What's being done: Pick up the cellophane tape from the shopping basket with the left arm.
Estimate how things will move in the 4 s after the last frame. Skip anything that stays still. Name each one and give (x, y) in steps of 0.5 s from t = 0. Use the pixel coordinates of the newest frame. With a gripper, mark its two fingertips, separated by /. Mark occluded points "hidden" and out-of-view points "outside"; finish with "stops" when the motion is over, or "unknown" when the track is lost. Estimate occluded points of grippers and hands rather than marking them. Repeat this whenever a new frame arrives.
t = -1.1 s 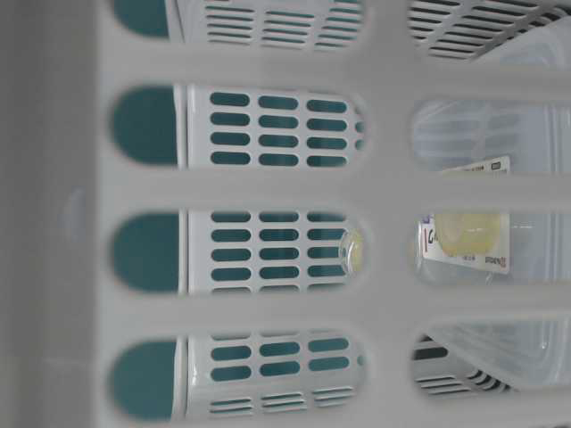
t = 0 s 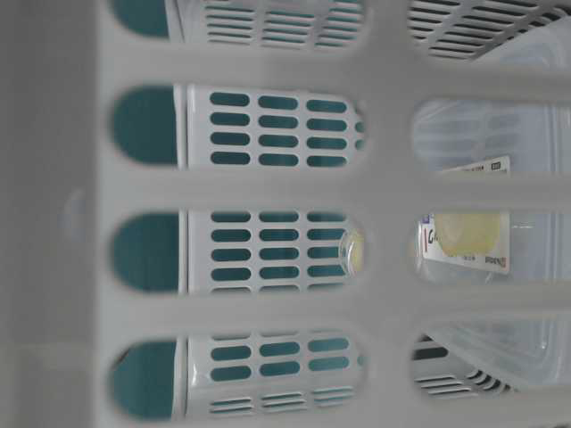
yellowish cellophane tape roll: (467, 226) (467, 226) (467, 226) (460, 225) (420, 225) hidden hidden (96, 225) (98, 225)
black robot gripper: outside outside (382, 231)/(369, 195) (479, 219)/(466, 193) (438, 215)/(430, 199) outside outside outside outside

